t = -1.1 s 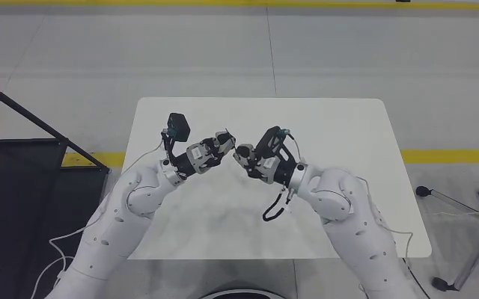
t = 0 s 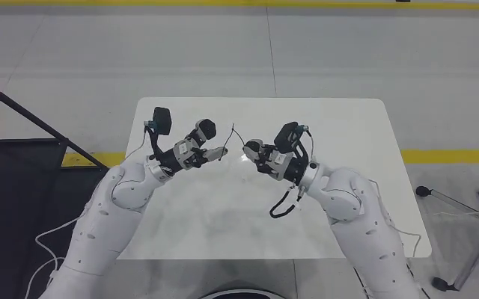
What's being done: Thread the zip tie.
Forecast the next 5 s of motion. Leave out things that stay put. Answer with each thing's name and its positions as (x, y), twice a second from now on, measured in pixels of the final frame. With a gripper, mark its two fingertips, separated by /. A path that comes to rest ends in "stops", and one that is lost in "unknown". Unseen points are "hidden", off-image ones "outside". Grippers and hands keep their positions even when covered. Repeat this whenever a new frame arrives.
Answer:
black zip tie: (233, 138) (239, 159) (238, 164) (235, 167) (233, 170) (234, 171) (235, 172) (237, 170) (239, 169) (246, 167) (254, 166)
robot's left gripper: (211, 122)/(226, 153) (209, 127)/(204, 148) (217, 136)/(208, 153) (227, 147)/(218, 154) (227, 149)/(220, 154) (230, 150)/(224, 154) (231, 152)/(229, 154) (229, 151)/(229, 152) (224, 146)/(224, 146) (221, 144)/(221, 144) (220, 143)/(220, 143)
robot's right gripper: (242, 147)/(243, 147) (248, 165)/(248, 164) (247, 170)/(247, 169) (239, 174)/(239, 174) (241, 175)/(241, 174) (241, 176)/(241, 176) (241, 177)/(241, 176) (243, 176)/(243, 175) (252, 178)/(252, 178) (264, 189)/(264, 189) (270, 193)/(270, 193)

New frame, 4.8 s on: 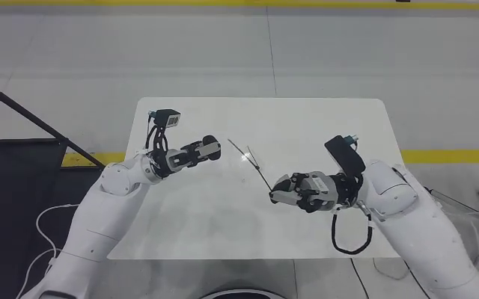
robot's left gripper: (221, 144)/(221, 144) (213, 129)/(204, 135) (208, 126)/(194, 134) (206, 125)/(197, 131) (205, 123)/(197, 128) (205, 123)/(196, 127) (205, 123)/(196, 128) (205, 123)/(196, 128) (205, 123)/(196, 129) (204, 121)/(193, 128) (204, 123)/(194, 132)
robot's right gripper: (270, 195)/(270, 194) (273, 187)/(273, 187) (266, 185)/(266, 184) (270, 177)/(270, 177) (275, 177)/(275, 177) (268, 170)/(268, 169) (262, 169)/(262, 169) (256, 178)/(261, 163) (254, 181)/(259, 164) (247, 183)/(261, 152) (268, 183)/(302, 143)

